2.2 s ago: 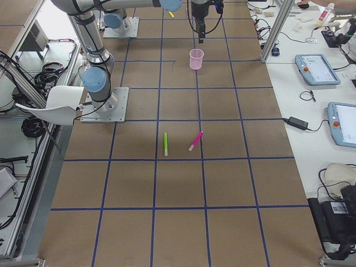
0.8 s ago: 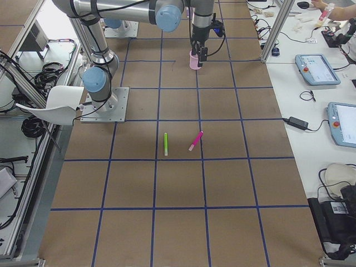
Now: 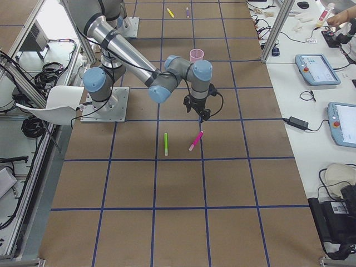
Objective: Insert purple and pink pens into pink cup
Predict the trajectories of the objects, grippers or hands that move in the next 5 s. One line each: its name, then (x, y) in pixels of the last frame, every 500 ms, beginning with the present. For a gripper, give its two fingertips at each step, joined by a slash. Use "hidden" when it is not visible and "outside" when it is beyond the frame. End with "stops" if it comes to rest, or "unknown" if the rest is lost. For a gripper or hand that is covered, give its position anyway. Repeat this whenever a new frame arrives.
pink pen: (196, 141) (196, 141) (196, 141) (195, 141) (195, 141) (194, 139) (200, 111) (205, 83) (210, 55) (207, 52) (203, 49)
robot's left gripper: outside/(185, 0) outside/(179, 2) outside/(175, 1) (188, 1)/(178, 1) (193, 10)/(183, 9) (194, 16)/(184, 14) (195, 17)/(185, 16) (193, 17)/(183, 17) (192, 17)/(183, 17) (189, 17)/(185, 17) (188, 16)/(187, 16)
robot's right gripper: (189, 113)/(202, 122) (194, 126)/(207, 134) (195, 128)/(207, 136) (194, 130)/(205, 137) (196, 132)/(203, 137) (199, 134)/(201, 136) (211, 122)/(214, 124) (219, 76)/(221, 77) (216, 47)/(218, 49) (209, 42)/(211, 44) (209, 37)/(210, 38)

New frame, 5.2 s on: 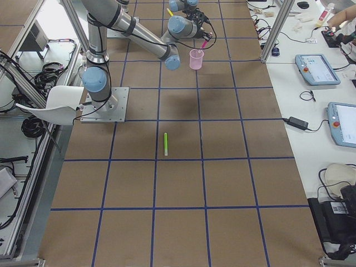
pink pen: (202, 48) (200, 51) (198, 56) stops
robot's left gripper: (190, 15)/(189, 15) (197, 8)/(196, 8) (205, 6)/(204, 7) (205, 5)/(204, 5) (205, 8)/(204, 9) (207, 14)/(206, 14) (205, 26)/(204, 27) (202, 38)/(201, 38) (203, 39)/(199, 40) (207, 35)/(198, 37) (207, 35)/(198, 38)
robot's right gripper: (209, 36)/(211, 37) (207, 38)/(209, 40) (203, 43)/(204, 45) (202, 40)/(208, 46) (218, 37)/(226, 47) (224, 46)/(230, 58) (210, 45)/(216, 57) (201, 45)/(205, 56) stops

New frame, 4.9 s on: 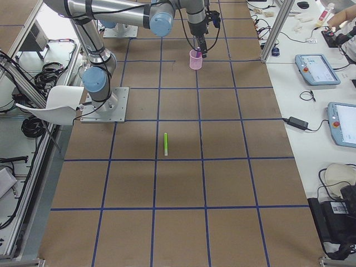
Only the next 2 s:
robot's left gripper: (207, 35)/(198, 37) (208, 35)/(199, 38) (212, 22)/(204, 25) (196, 6)/(192, 10) outside/(185, 2)
robot's right gripper: (201, 46)/(205, 57) (201, 46)/(205, 57) (201, 43)/(204, 54) (196, 34)/(196, 45) (194, 31)/(194, 42)

